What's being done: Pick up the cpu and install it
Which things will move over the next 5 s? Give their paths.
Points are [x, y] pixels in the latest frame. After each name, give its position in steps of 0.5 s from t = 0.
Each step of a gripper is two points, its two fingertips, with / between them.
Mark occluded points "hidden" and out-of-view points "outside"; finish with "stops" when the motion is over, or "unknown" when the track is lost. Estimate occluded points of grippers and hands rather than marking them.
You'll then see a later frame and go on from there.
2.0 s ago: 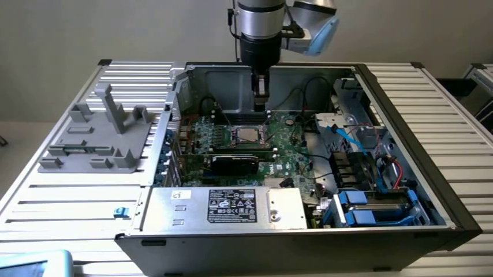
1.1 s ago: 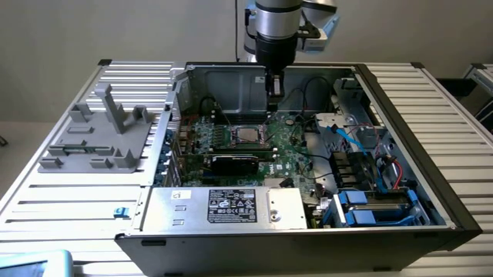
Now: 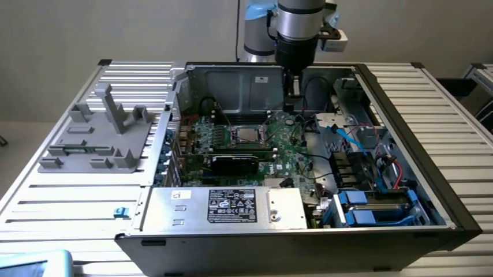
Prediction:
metal CPU socket lever: [270, 137] [270, 137] [270, 137] [270, 137] [269, 136] [265, 132] [261, 129] [257, 130] [253, 131] [250, 132] [247, 136]
gripper: [287, 111]/[287, 110] [291, 113]/[291, 113] [292, 116]/[292, 116] [292, 119]/[292, 119] [290, 121]/[290, 121] [283, 120]/[283, 120] [274, 120]/[274, 120] [266, 120]/[266, 120] [261, 120]/[261, 120] [255, 120]/[255, 120] [247, 121]/[247, 120]

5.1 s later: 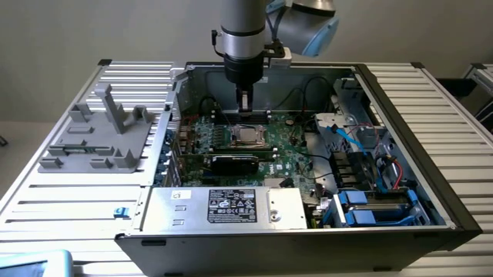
gripper: [246, 121]/[246, 120] [243, 121]/[242, 121] [242, 121]/[242, 121] [240, 121]/[240, 121] [240, 123]/[240, 123] [240, 126]/[240, 125] [238, 128]/[238, 128] [236, 131]/[236, 131] [235, 133]/[235, 132] stops

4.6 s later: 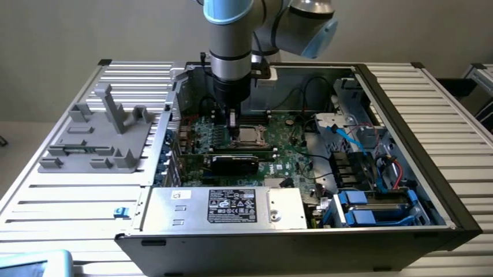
gripper: [234, 134]/[234, 134] [234, 135]/[234, 135] [234, 136]/[234, 136] [233, 136]/[233, 136] [232, 136]/[232, 136] [231, 136]/[231, 135] [229, 132]/[229, 132] [227, 128]/[227, 127] [226, 123]/[226, 123] [226, 116]/[226, 116] [224, 108]/[224, 108]

